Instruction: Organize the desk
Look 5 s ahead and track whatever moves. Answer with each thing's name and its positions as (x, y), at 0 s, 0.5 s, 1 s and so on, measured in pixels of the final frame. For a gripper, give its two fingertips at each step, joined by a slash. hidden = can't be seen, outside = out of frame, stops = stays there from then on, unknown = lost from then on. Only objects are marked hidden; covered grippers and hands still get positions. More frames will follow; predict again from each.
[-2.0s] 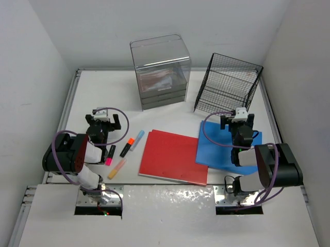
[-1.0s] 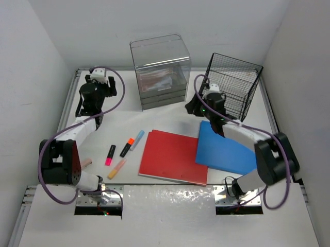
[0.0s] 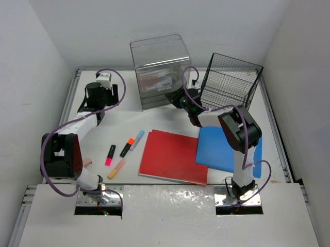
clear plastic middle drawer: (162, 89) (162, 89) (162, 89) (162, 88) (162, 88) (162, 88) (162, 88) (162, 88) (162, 89) (164, 96) (165, 102)
robot's right gripper: (166, 95)/(168, 96) (165, 95)/(167, 97) (166, 94)/(167, 94) (168, 95)/(168, 95) (162, 99)/(168, 97) (167, 109)/(169, 102) (166, 101)/(166, 96) (165, 96)/(165, 92) (166, 94)/(166, 94) (168, 103)/(168, 103) (169, 112)/(169, 112)

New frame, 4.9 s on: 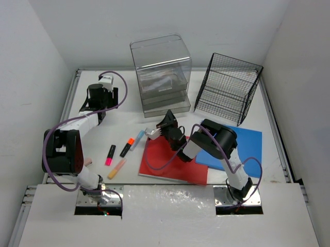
black highlighter with pink cap: (110, 155) (110, 155) (110, 155) (110, 155) (110, 155) (111, 146) (127, 117) (158, 105) (161, 107) stops
robot's left gripper: (105, 98)/(116, 100) (104, 96)/(117, 99) (96, 112)/(111, 120) (100, 130)/(112, 139) (106, 148)/(115, 155) (112, 147)/(115, 149) (126, 110)/(128, 112) (162, 97)/(164, 100) (166, 90)/(172, 104) (130, 104)/(138, 117) (120, 140)/(128, 149)
robot's right gripper: (169, 111)/(169, 111) (170, 118)/(169, 112) (167, 124)/(167, 111) (161, 130)/(165, 113) (165, 130)/(172, 113) (167, 129)/(175, 112) (184, 116)/(199, 105) (193, 113)/(210, 105) (193, 114)/(210, 106) (190, 115)/(207, 107) (189, 117)/(205, 108)

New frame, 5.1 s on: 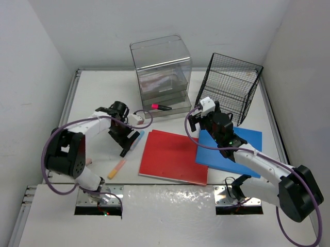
black highlighter with orange cap: (127, 148) (125, 144) (121, 133) (137, 120) (160, 105) (166, 102) (166, 102) (166, 102) (166, 102) hidden hidden
robot's left gripper: (121, 142)/(129, 150) (124, 145)/(126, 148) (118, 139)/(120, 141) (157, 105)/(159, 108) (164, 94)/(168, 102) (156, 86)/(164, 99) (129, 134)/(139, 147) (134, 135)/(143, 145) (133, 139)/(134, 141) (153, 100)/(154, 103) (164, 84)/(173, 99)
robot's right gripper: (189, 117)/(205, 108) (190, 116)/(206, 107) (190, 116)/(207, 107) (198, 113)/(216, 107) (202, 114)/(221, 109) (202, 114)/(221, 109) (201, 116)/(219, 111) (202, 114)/(221, 109) stops

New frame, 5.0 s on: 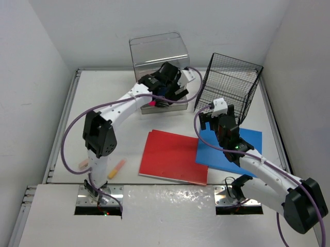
black highlighter with pink cap: (159, 104) (159, 104) (159, 104) (159, 104) (159, 104) (159, 104) (159, 104) (159, 104) (159, 102) (159, 96) (158, 92)
black highlighter with orange cap: hidden (166, 99) (166, 99) (166, 99) (166, 99) (166, 99) (166, 99) (166, 99) (166, 98) (165, 91) (164, 88)
peach highlighter with yellow cap: (117, 169) (117, 169) (117, 168) (118, 156) (140, 104) (157, 103) (158, 105) (159, 109) (159, 107) (158, 99) (157, 96)
clear plastic middle drawer: (163, 99) (163, 99) (163, 99) (163, 99) (163, 99) (163, 99) (163, 99) (163, 99) (163, 97) (162, 91) (161, 88)
robot's left gripper: (163, 82)/(173, 98) (134, 119)/(141, 136) (116, 157)/(123, 172) (119, 160)/(120, 163) (145, 96)/(147, 99) (164, 86)/(167, 93) (164, 73)/(174, 89) (123, 44)/(142, 56) (126, 42)/(143, 52) (125, 40)/(142, 51) (124, 41)/(141, 54)
robot's right gripper: (203, 115)/(222, 110) (200, 118)/(218, 112) (198, 116)/(216, 111) (198, 116)/(216, 111) (199, 117)/(217, 111) (201, 116)/(219, 111) (188, 123)/(202, 116) (173, 116)/(173, 116) (168, 107)/(168, 107) (166, 97)/(166, 97) (165, 93)/(165, 93)

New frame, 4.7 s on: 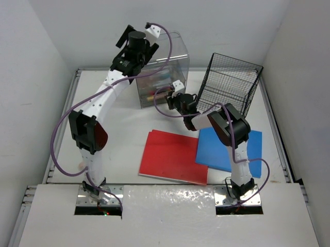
robot's left gripper: (125, 40)/(142, 51) (126, 45)/(143, 58) (118, 45)/(136, 59) (102, 58)/(122, 70) (83, 69)/(103, 77) (84, 71)/(104, 79) (83, 73)/(103, 81) (83, 74)/(102, 81) stops
robot's right gripper: (166, 96)/(166, 96) (166, 93)/(166, 93) (168, 98)/(170, 98) (165, 100)/(169, 101) (166, 99)/(168, 101) (165, 97)/(167, 98) (166, 96)/(167, 97) (167, 96)/(167, 96) (169, 94)/(169, 94) (166, 97)/(167, 98) (161, 105)/(165, 98)

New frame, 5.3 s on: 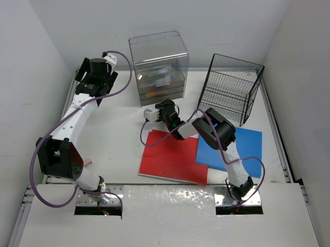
small pale pink stapler: (85, 164) (85, 164) (85, 164) (85, 164) (85, 164) (85, 164) (85, 164) (85, 164) hidden (88, 161) (95, 132)
clear plastic bottom drawer: (161, 91) (161, 91) (161, 91) (162, 93) (162, 96) (164, 104) stops
robot's left gripper: (82, 76)/(101, 84) (82, 76)/(101, 84) (82, 76)/(101, 84) (82, 76)/(101, 84) (82, 76)/(101, 84) (83, 77)/(102, 85) (84, 104)/(100, 114) (73, 147)/(88, 157) (74, 159)/(86, 170) (84, 163)/(85, 165) (91, 134)/(93, 136)
robot's right gripper: (166, 106)/(167, 99) (166, 102)/(164, 97) (165, 100)/(164, 95) (164, 96)/(164, 96) (167, 102)/(167, 102) (168, 113)/(168, 113) (170, 119)/(168, 110) (154, 113)/(159, 97) (150, 128)/(152, 110) (148, 126)/(152, 109) (160, 113)/(170, 99)

